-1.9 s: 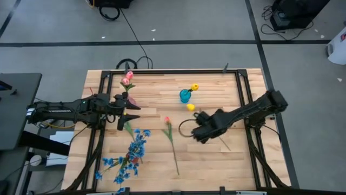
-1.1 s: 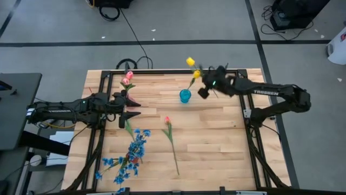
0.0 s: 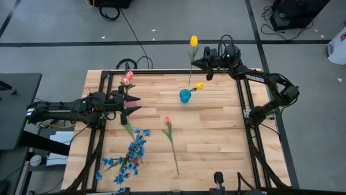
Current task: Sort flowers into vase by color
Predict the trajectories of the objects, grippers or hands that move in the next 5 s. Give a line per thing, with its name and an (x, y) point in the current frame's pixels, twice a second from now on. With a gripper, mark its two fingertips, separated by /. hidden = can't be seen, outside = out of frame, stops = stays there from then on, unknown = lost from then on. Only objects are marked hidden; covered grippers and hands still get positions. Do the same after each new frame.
yellow tulip: (192, 57) (187, 63) (185, 72) (187, 76) (182, 75) stops
yellow tulip: (193, 90) (193, 90) (189, 92) (189, 92) (187, 93) stops
robot's right gripper: (191, 63)/(191, 63) (187, 71)/(187, 71) (185, 76)/(185, 75) (186, 80)/(186, 78) (194, 86)/(194, 83) (193, 115)/(194, 113) (184, 136)/(186, 134) (173, 145)/(175, 143) (172, 149)/(174, 147) (174, 148)/(176, 146) (177, 147)/(177, 146)

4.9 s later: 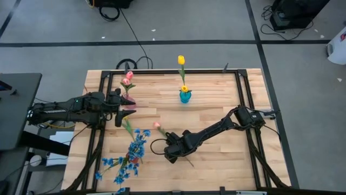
pink tulip: (172, 142) (173, 132) (172, 126) (171, 126) (170, 127) (169, 122) (157, 113) (147, 98) (142, 95) (140, 97) (136, 98)
robot's left gripper: (136, 104)/(136, 111) (136, 104)/(136, 112) (136, 104)/(136, 111) (136, 104)/(136, 112) (136, 105)/(136, 112) (136, 105)/(136, 112) (136, 103)/(136, 111) (141, 103)/(140, 111) (150, 98)/(150, 106) (151, 98)/(151, 104) (150, 104)/(150, 104)
robot's right gripper: (177, 147)/(177, 147) (179, 134)/(179, 134) (171, 124)/(171, 124) (168, 130)/(171, 127) (170, 130)/(173, 127) (171, 126)/(171, 126) (160, 114)/(160, 114) (147, 100)/(147, 100) (142, 95)/(142, 95) (142, 99)/(142, 99) (141, 105)/(143, 102)

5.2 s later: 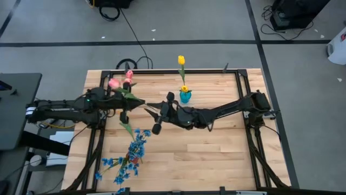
pink tulip: (133, 98) (126, 97) (119, 95) (116, 90) (113, 85) (110, 82) (115, 85) (122, 89) (126, 88) stops
robot's left gripper: (145, 102)/(145, 102) (131, 103)/(131, 103) (128, 103)/(128, 103) (126, 95)/(126, 95) (121, 91)/(121, 91) (117, 85)/(118, 85) (121, 88)/(121, 88) (125, 92)/(126, 94) (124, 93)/(127, 98) (126, 105)/(126, 111) (126, 102)/(126, 109)
robot's right gripper: (144, 107)/(147, 103) (159, 119)/(162, 114) (166, 135)/(167, 131) (170, 135)/(170, 132) (171, 133)/(172, 130) (170, 126)/(170, 124) (170, 128)/(170, 125) (170, 128)/(170, 125) (170, 128)/(170, 126) (166, 128)/(166, 127) (161, 146)/(161, 145)

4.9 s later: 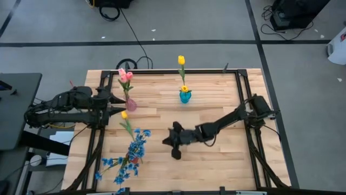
yellow tulip: (131, 134) (131, 134) (131, 134) (131, 134) (131, 134) (134, 132) (137, 128) (137, 129) (139, 129) (143, 129) (150, 127)
blue flower sprig: (126, 159) (126, 159) (126, 159) (126, 159) (126, 159) (126, 159) (126, 157) (130, 153) stops
robot's left gripper: (126, 102)/(126, 109) (126, 97)/(127, 103) (125, 93)/(127, 99) (125, 93)/(127, 99) (124, 91)/(126, 97) (124, 91)/(126, 97) (124, 91)/(126, 97) (122, 90)/(124, 96) (118, 88)/(120, 94) stops
robot's right gripper: (162, 143)/(163, 142) (149, 163)/(149, 161) (141, 169)/(142, 163) (141, 166)/(142, 158) (139, 162)/(140, 154) (142, 156)/(144, 148) (148, 148)/(150, 140) (151, 145)/(153, 139) (153, 142)/(153, 142) (160, 134)/(160, 134) (166, 129)/(166, 129)

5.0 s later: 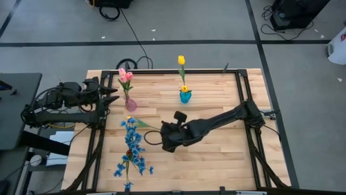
yellow tulip: (150, 127) (151, 127) (151, 127) (151, 127) (150, 127) (150, 124) (151, 115) (152, 106) (152, 98) (150, 93) (145, 91)
robot's left gripper: (118, 90)/(120, 96) (119, 91)/(120, 98) (119, 92)/(120, 98) (119, 88)/(120, 95) (118, 87)/(119, 94) (118, 87)/(120, 94) (118, 88)/(120, 94) (122, 89)/(124, 95) (135, 86)/(136, 93) (138, 91)/(137, 98) (139, 92)/(139, 99)
robot's right gripper: (166, 129)/(166, 129) (169, 132)/(169, 130) (158, 137)/(159, 134) (152, 126)/(154, 121) (150, 130)/(152, 124) (153, 128)/(154, 128) (157, 121)/(158, 121) (160, 110)/(160, 110) (155, 99)/(155, 99) (153, 93)/(153, 93) (148, 93)/(148, 93)

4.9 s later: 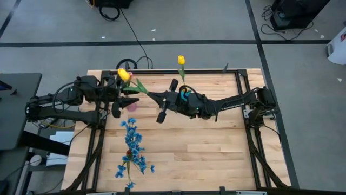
robot's left gripper: (139, 92)/(139, 99) (139, 92)/(139, 99) (139, 93)/(139, 100) (139, 93)/(139, 100) (142, 95)/(142, 102) (150, 90)/(150, 97) (156, 88)/(155, 96) (156, 87)/(156, 95) (156, 90)/(156, 93) (153, 93)/(153, 93) (156, 94)/(156, 94)

